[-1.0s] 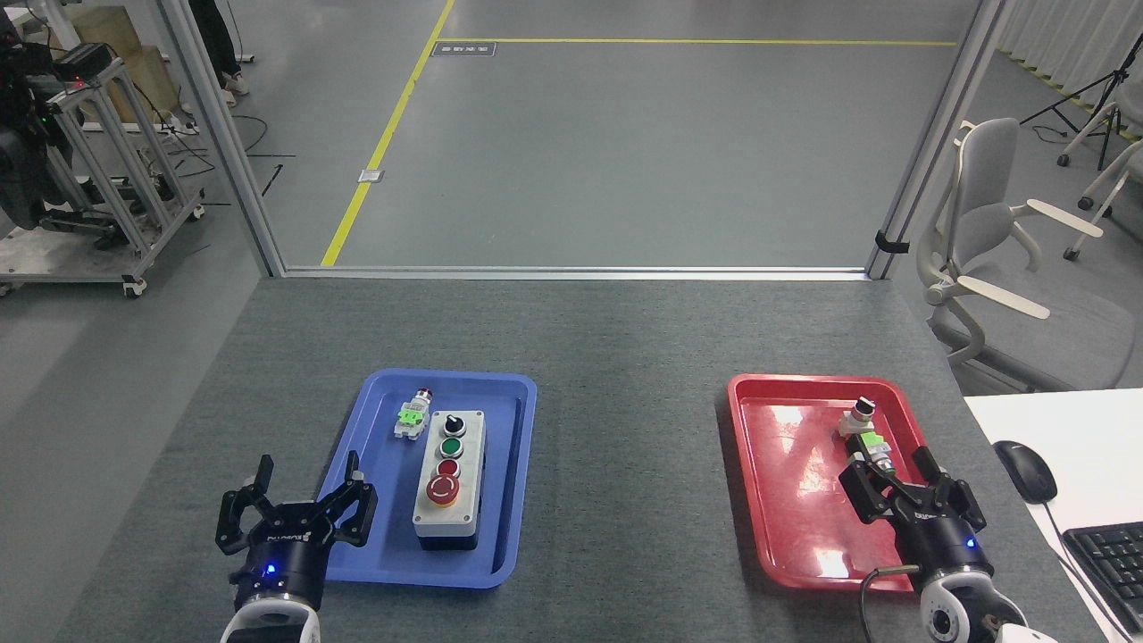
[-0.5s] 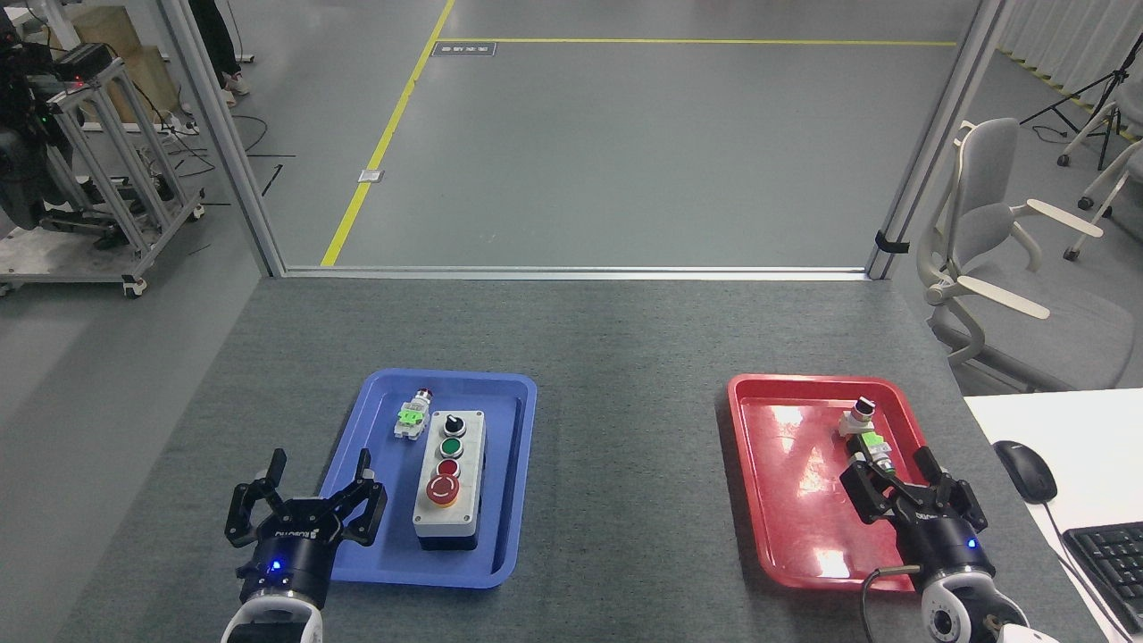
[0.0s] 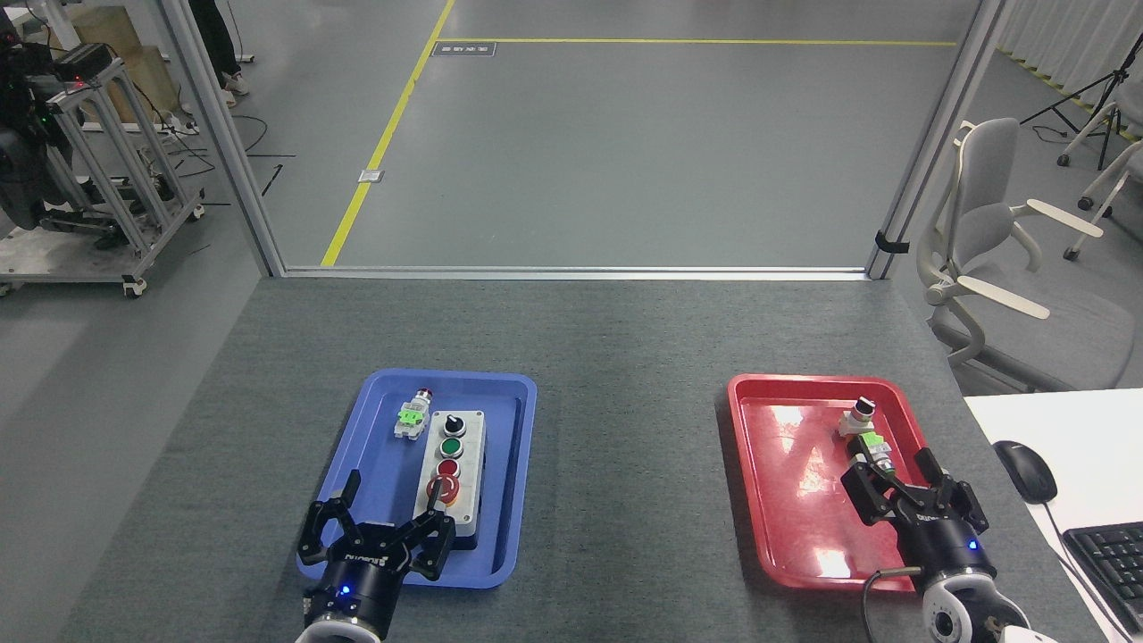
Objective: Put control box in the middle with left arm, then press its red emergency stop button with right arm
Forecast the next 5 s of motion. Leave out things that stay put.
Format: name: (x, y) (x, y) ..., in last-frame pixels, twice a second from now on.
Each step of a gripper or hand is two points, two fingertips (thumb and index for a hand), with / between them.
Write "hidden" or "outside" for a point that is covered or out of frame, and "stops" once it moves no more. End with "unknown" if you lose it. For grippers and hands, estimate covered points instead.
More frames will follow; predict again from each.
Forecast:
grey control box with buttons: (450, 479) (450, 479) (449, 477) (447, 469) (498, 431) (615, 463) (634, 478) (619, 485) stops
left robot hand: (436, 484)/(354, 473) (476, 514)/(397, 507) (475, 511)/(398, 508) (475, 505)/(398, 509) (527, 474)/(447, 474) (630, 519)/(553, 493) (647, 534)/(570, 500) (637, 534)/(560, 499) (610, 522)/(532, 487) (466, 467)/(382, 459) (362, 443)/(280, 439)
right robot hand: (855, 463)/(923, 452) (857, 464)/(927, 454) (858, 464)/(927, 453) (859, 463)/(928, 452) (859, 458)/(929, 449) (862, 454)/(933, 445) (873, 433)/(944, 431) (877, 430)/(949, 427) (864, 424)/(923, 416) (776, 414)/(773, 379) (633, 503)/(614, 461)
robot's left gripper: (356, 471)/(432, 478) (400, 507)/(472, 513) (398, 502)/(468, 506) (423, 488)/(451, 488) (460, 448)/(487, 449) (600, 469)/(626, 479) (605, 489)/(629, 500) (571, 488)/(633, 512) (540, 488)/(610, 507) (364, 459)/(441, 460) (282, 437)/(356, 438)
robot's right gripper: (918, 446)/(856, 437) (919, 449)/(857, 440) (920, 449)/(858, 440) (921, 448)/(860, 439) (923, 443)/(861, 433) (925, 441)/(863, 431) (940, 424)/(876, 414) (943, 424)/(879, 414) (934, 409)/(892, 404) (757, 361)/(757, 361) (608, 461)/(608, 461)

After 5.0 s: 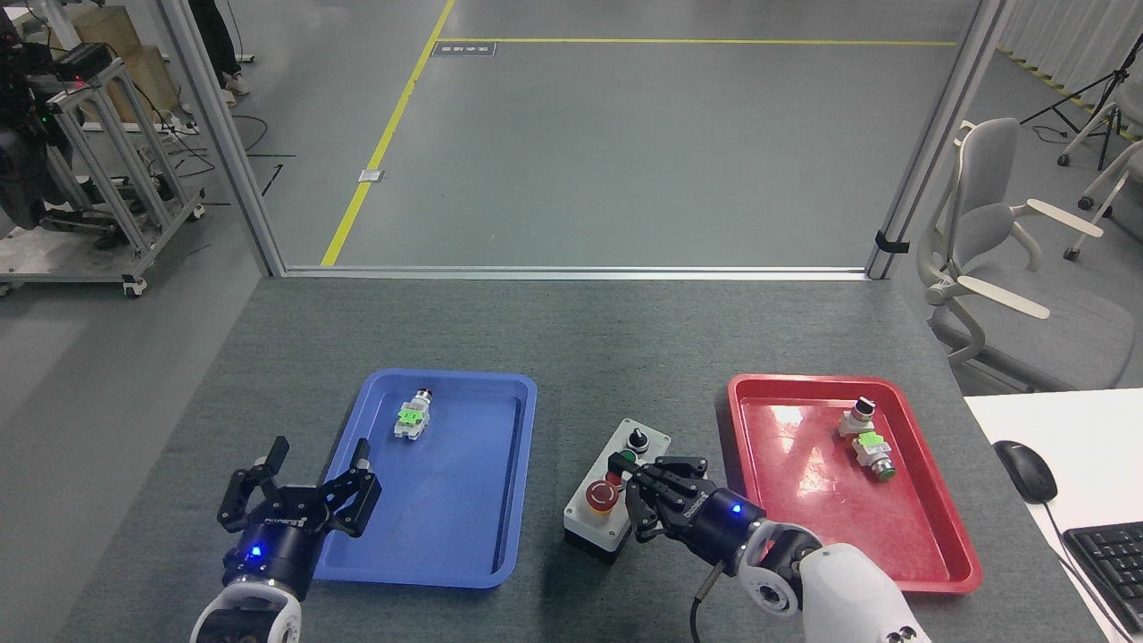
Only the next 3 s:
left robot hand: (363, 443)/(280, 439) (347, 439)/(264, 436) (346, 441)/(266, 438) (350, 439)/(270, 436) (354, 445)/(271, 445) (331, 460)/(254, 469) (328, 461)/(252, 472)
right robot hand: (634, 502)/(614, 461) (613, 527)/(593, 482) (614, 530)/(595, 486) (614, 532)/(595, 486) (709, 418)/(700, 377) (854, 423)/(911, 415) (857, 436)/(919, 427)
robot's left gripper: (283, 438)/(357, 438) (267, 434)/(342, 436) (268, 435)/(342, 437) (272, 434)/(347, 435) (274, 441)/(349, 441) (253, 466)/(324, 457) (252, 470)/(321, 458)
robot's right gripper: (610, 459)/(610, 459) (586, 484)/(586, 484) (592, 488)/(592, 488) (611, 483)/(580, 509) (743, 367)/(693, 381) (912, 409)/(855, 403) (912, 429)/(854, 424)

